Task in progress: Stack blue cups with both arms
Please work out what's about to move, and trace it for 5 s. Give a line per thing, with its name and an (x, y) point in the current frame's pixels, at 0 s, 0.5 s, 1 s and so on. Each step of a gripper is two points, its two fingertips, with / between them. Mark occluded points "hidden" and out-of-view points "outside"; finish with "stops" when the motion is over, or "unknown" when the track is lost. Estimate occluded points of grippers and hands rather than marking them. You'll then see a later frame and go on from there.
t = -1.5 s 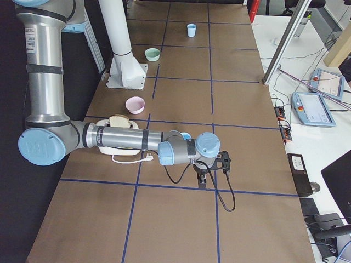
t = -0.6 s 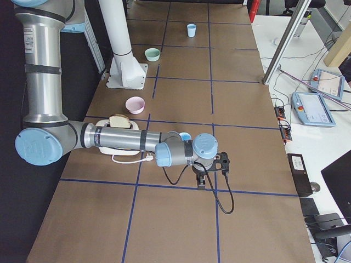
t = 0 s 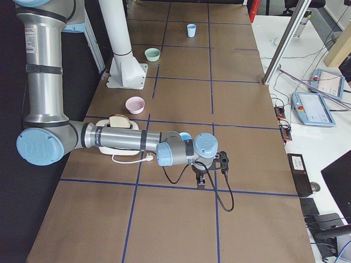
light blue cup: (191, 30) (191, 30) (191, 30) (190, 31) (191, 34) (196, 45) (193, 67) (190, 73) stops
robot's left gripper: outside/(198, 3) (197, 11)/(196, 16) (190, 21)/(189, 26) (188, 25)/(187, 30) (189, 30)/(189, 30) (194, 44)/(194, 44) (191, 65)/(191, 65) (188, 70)/(188, 71) (187, 71)/(187, 72) (187, 69)/(188, 72) (191, 60)/(192, 64)
robot's right gripper: (198, 166)/(199, 184) (198, 163)/(200, 181) (197, 161)/(200, 179) (196, 161)/(199, 179) (196, 161)/(199, 179) (196, 160)/(199, 178) (197, 160)/(200, 177) (196, 160)/(199, 177) (196, 159)/(199, 176) (196, 157)/(199, 175) (196, 139)/(196, 155)

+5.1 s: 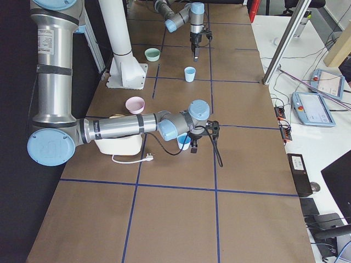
light blue cup: (184, 141) (184, 141) (184, 141) (186, 130) (190, 108) (194, 87) (193, 78) (192, 69) (190, 63) stops
robot's left gripper: (193, 58)/(194, 62) (194, 57)/(196, 61) (194, 57)/(196, 61) (194, 56)/(196, 60) (195, 47)/(197, 51) (194, 37)/(197, 41) (194, 35)/(196, 39) stops
robot's right gripper: (193, 135)/(193, 151) (186, 136)/(185, 151) (183, 140)/(182, 154) (182, 145)/(181, 154) (186, 133)/(186, 133) (192, 91)/(192, 91) (192, 64)/(192, 65) (192, 63)/(192, 63) (189, 66)/(189, 67) stops

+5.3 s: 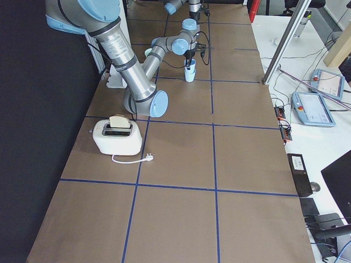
robot's left gripper: (194, 35)/(196, 39) (193, 34)/(196, 39) (194, 28)/(194, 32) (198, 13)/(196, 18) (203, 1)/(199, 5) outside/(200, 2) outside/(201, 1) outside/(199, 1) outside/(196, 1) stops
robot's right gripper: (188, 69)/(188, 70) (190, 65)/(189, 72) (195, 75)/(194, 86) (197, 101)/(199, 113) (197, 132)/(201, 147) (192, 160)/(197, 177) (189, 165)/(195, 182) stops

